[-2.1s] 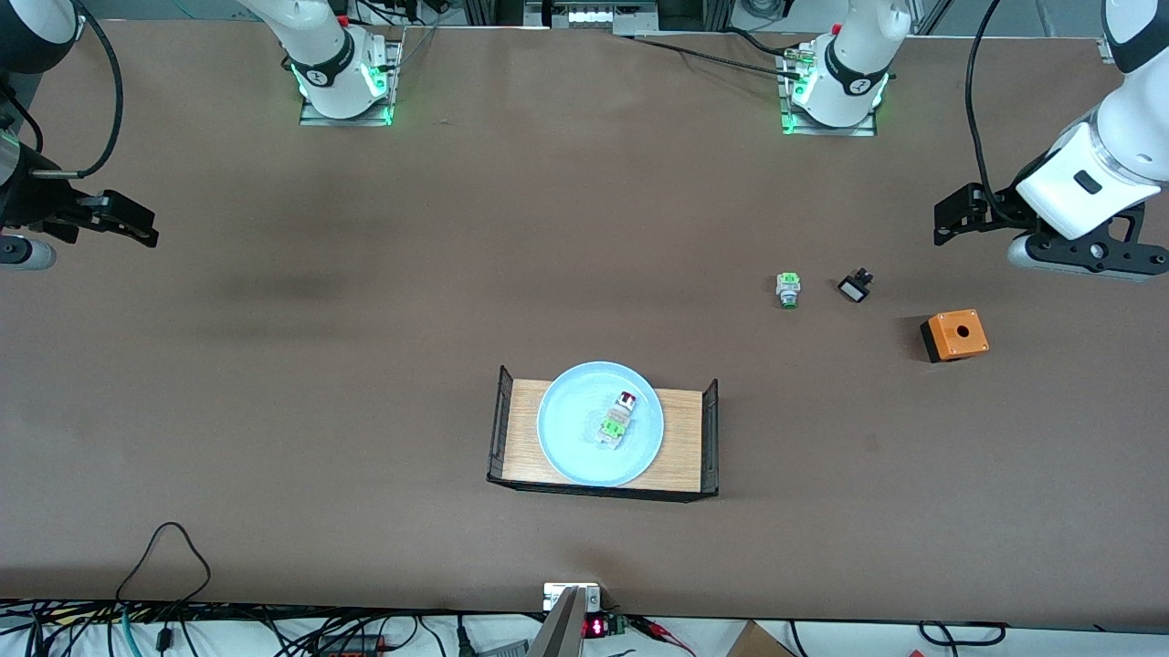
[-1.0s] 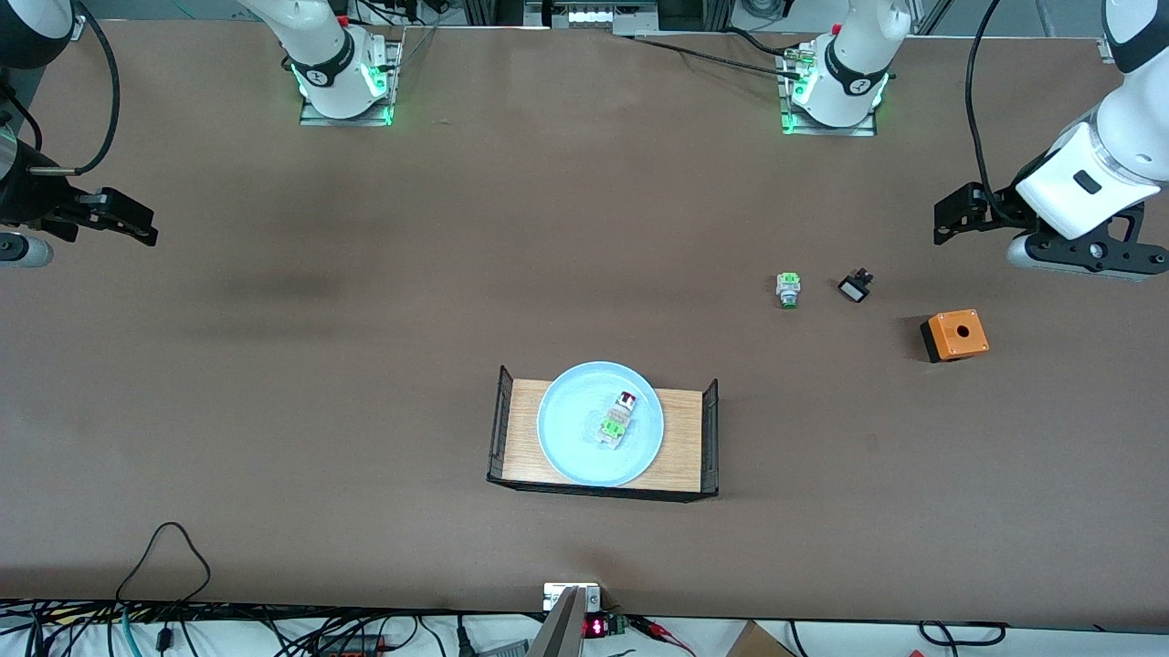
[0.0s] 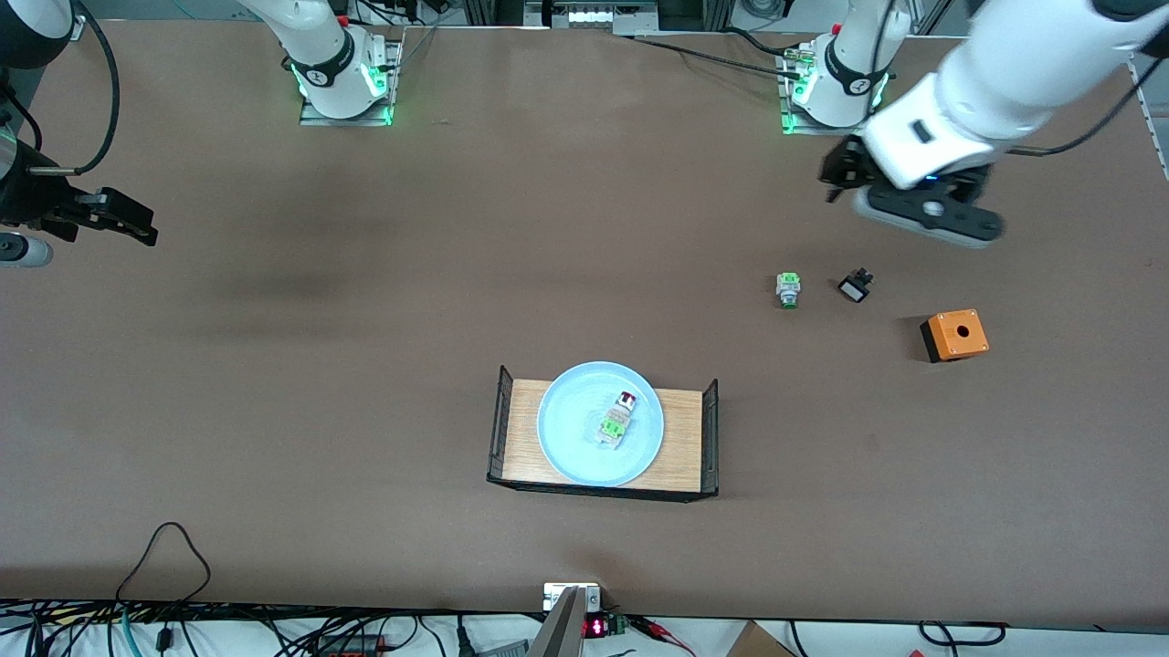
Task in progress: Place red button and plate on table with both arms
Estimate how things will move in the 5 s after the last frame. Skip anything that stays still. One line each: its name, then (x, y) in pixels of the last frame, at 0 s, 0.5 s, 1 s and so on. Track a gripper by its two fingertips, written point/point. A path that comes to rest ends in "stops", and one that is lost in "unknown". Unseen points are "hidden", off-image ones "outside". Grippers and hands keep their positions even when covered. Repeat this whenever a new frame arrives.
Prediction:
red button with white and green body: (617, 420) (617, 420) (617, 420) (617, 420) (617, 420) (617, 420) (629, 403) (654, 377) hidden hidden hidden
robot's left gripper: (834, 197)/(906, 218) (722, 251)/(782, 281) (630, 337)/(685, 371) (587, 387)/(641, 417) (580, 398)/(632, 426) (591, 408)/(630, 429) (600, 417)/(622, 429) (632, 382)/(656, 394) (713, 326)/(739, 337) (811, 321)/(834, 338) (862, 351)/(879, 368)

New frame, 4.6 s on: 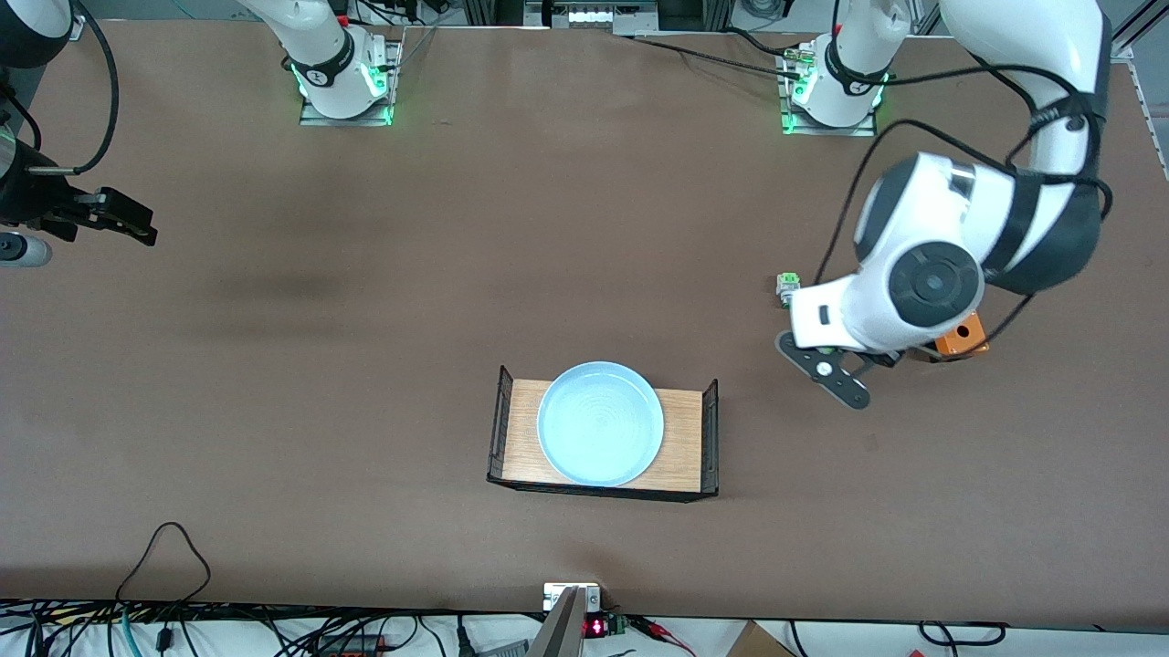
robot's left gripper: (822, 325)/(844, 342) (862, 353)/(879, 370) (845, 353)/(860, 368) (837, 347)/(861, 371) (839, 338)/(876, 374) (862, 314)/(914, 344) (917, 343)/(987, 366) (950, 336)/(1027, 348) (963, 277)/(1038, 275) (956, 255)/(1030, 261) (956, 247)/(1031, 253)
robot's right gripper: (77, 235)/(150, 239) (68, 235)/(142, 239) (108, 227)/(174, 231) (244, 207)/(304, 225) (386, 211)/(443, 234) (485, 246)/(531, 282) (523, 297)/(561, 336) (535, 334)/(566, 375) (549, 348)/(576, 389) stops

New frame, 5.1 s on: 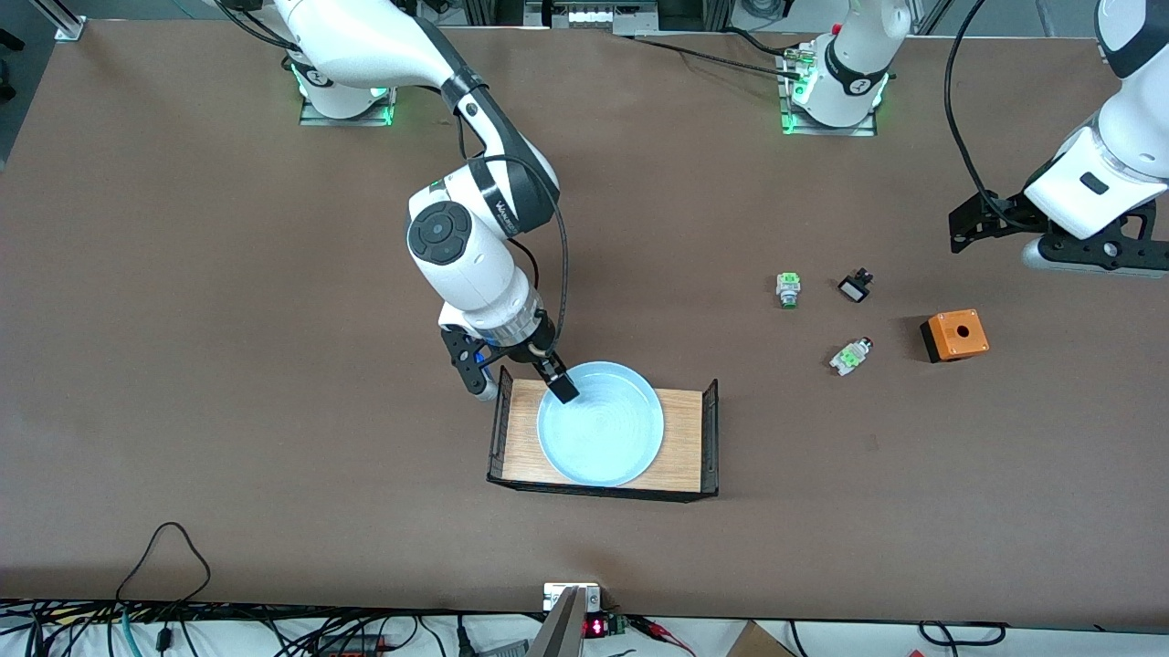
light blue plate: (599, 423) (599, 423) (599, 423) (599, 423) (599, 423) (595, 423) (595, 423) (585, 406) (572, 382) (515, 358) (424, 333)
robot's right gripper: (547, 355)/(571, 395) (546, 358)/(570, 396) (549, 364)/(567, 393) (552, 369)/(565, 389) (556, 373)/(563, 385) (560, 377)/(562, 381) (565, 376)/(566, 377) (575, 368)/(576, 369) (557, 332)/(558, 332) (466, 309)/(467, 310) (350, 299)/(351, 299)

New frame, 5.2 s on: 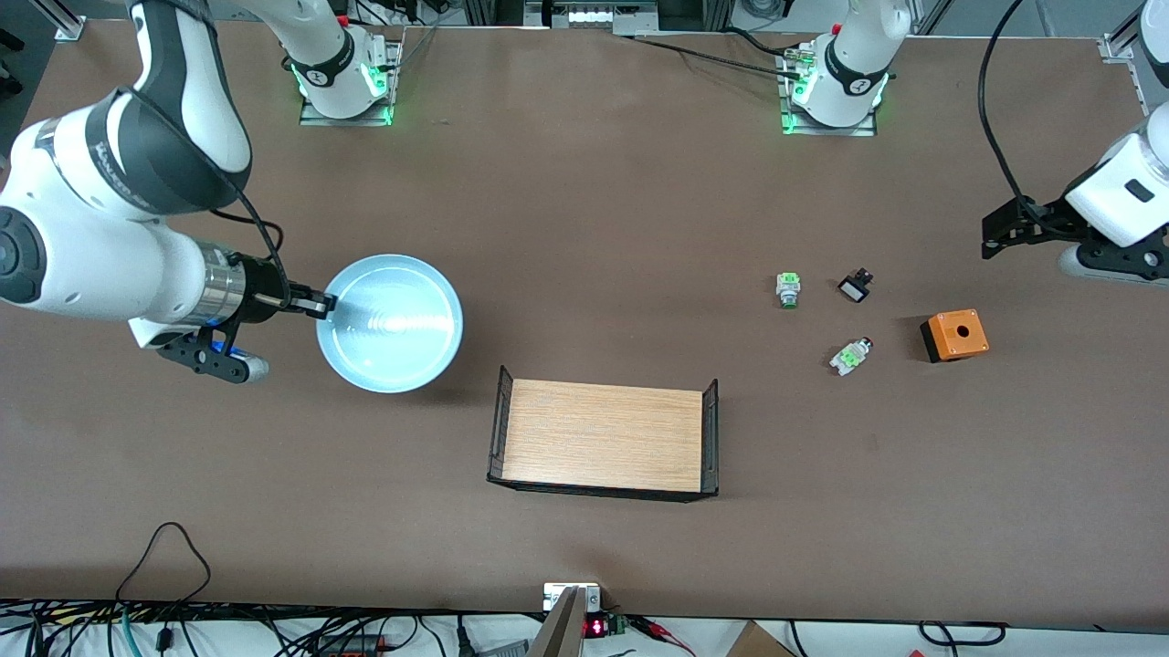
light blue plate: (389, 323) (329, 325) (306, 320) (314, 298) (314, 287) stops
robot's left gripper: (985, 253)/(1061, 262) (989, 248)/(1066, 258) (997, 235)/(1076, 244) stops
robot's right gripper: (330, 302)/(331, 302) (264, 321)/(266, 321) (251, 317)/(253, 317) (264, 298)/(265, 298) (265, 287)/(266, 287) (261, 288)/(271, 287) (244, 293)/(283, 294) (233, 304)/(284, 305) (136, 279)/(203, 281) (100, 259)/(172, 263) (78, 267)/(148, 274)

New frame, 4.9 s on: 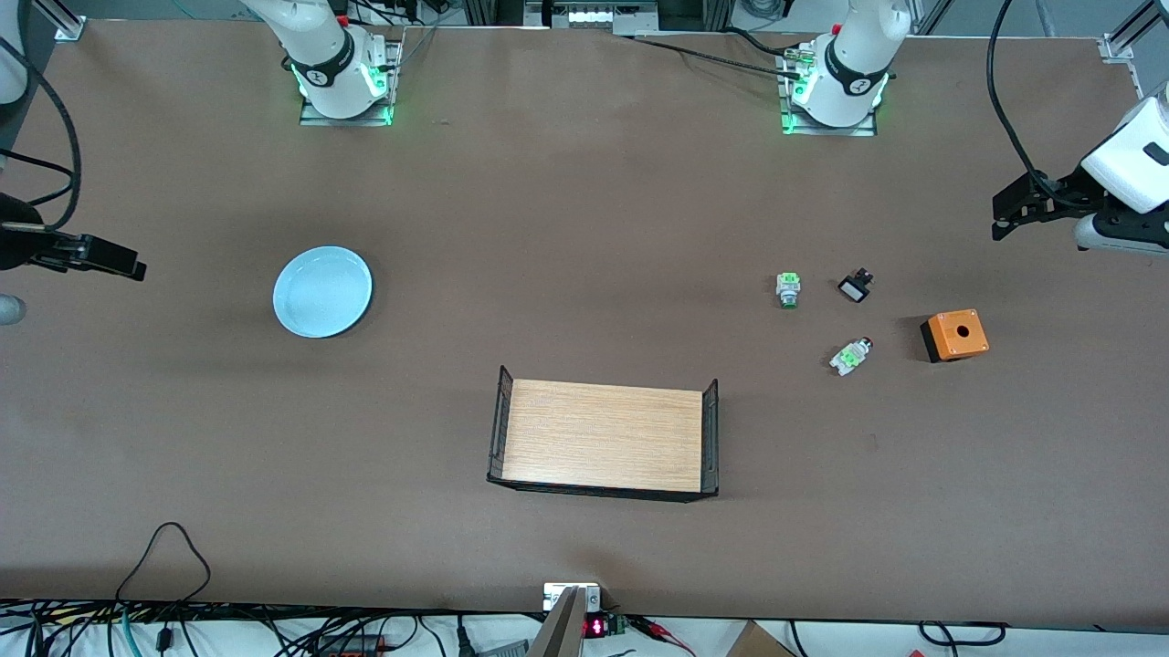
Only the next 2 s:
robot's right gripper: (72, 265)/(142, 273) (90, 256)/(160, 261) (92, 233)/(162, 238) stops

